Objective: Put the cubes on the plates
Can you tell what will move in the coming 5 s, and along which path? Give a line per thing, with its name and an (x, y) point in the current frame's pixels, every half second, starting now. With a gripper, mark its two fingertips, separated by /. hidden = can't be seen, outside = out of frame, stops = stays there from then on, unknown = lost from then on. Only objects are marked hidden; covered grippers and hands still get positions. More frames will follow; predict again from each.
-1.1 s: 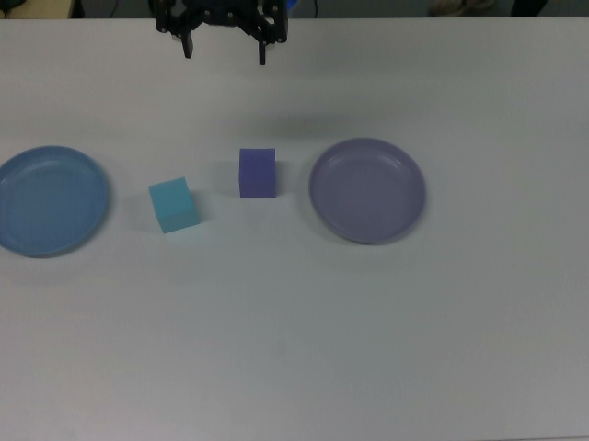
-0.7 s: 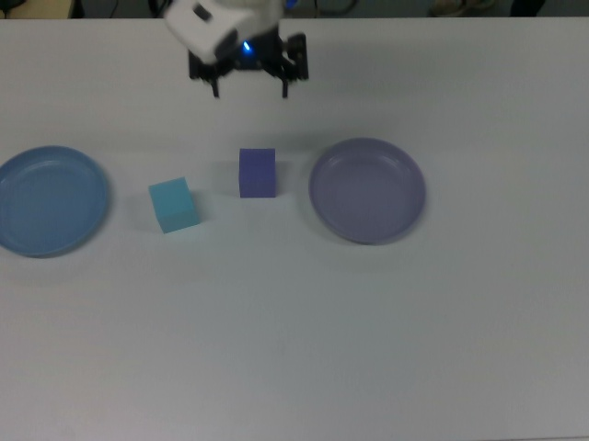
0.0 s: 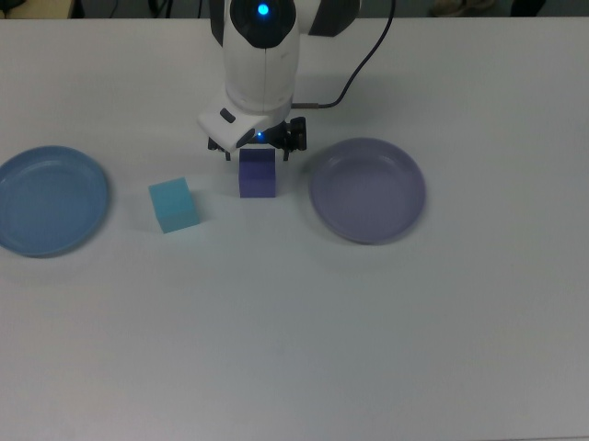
purple cube: (258, 173) (258, 173) (288, 171) (355, 179) (350, 183) stops
light blue cube: (174, 205) (174, 205) (174, 205) (174, 205) (174, 205) (174, 205) (174, 205) (174, 207) (152, 205) (62, 167) (33, 186)
gripper: (231, 157)/(283, 157) (226, 170)/(268, 174) (275, 161)/(312, 163) (340, 172)/(371, 173) (331, 170)/(385, 173) (194, 161)/(253, 166) (137, 184)/(193, 174) (139, 198)/(190, 188) (149, 207)/(184, 203) (48, 149)/(82, 153) (23, 178)/(55, 185)

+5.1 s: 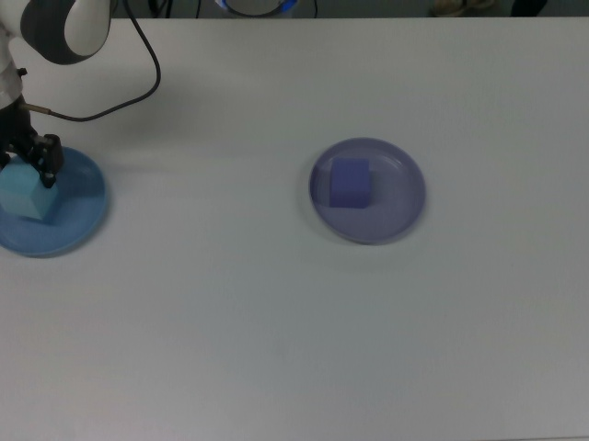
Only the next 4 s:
light blue cube: (27, 190) (6, 193) stops
gripper: (14, 176)/(49, 184) (9, 155)/(64, 165) (109, 83)/(173, 87) (195, 77)/(259, 92) (160, 77)/(227, 83) (152, 66)/(222, 72) (153, 67)/(222, 73) (158, 69)/(227, 74) (169, 74)/(238, 78)

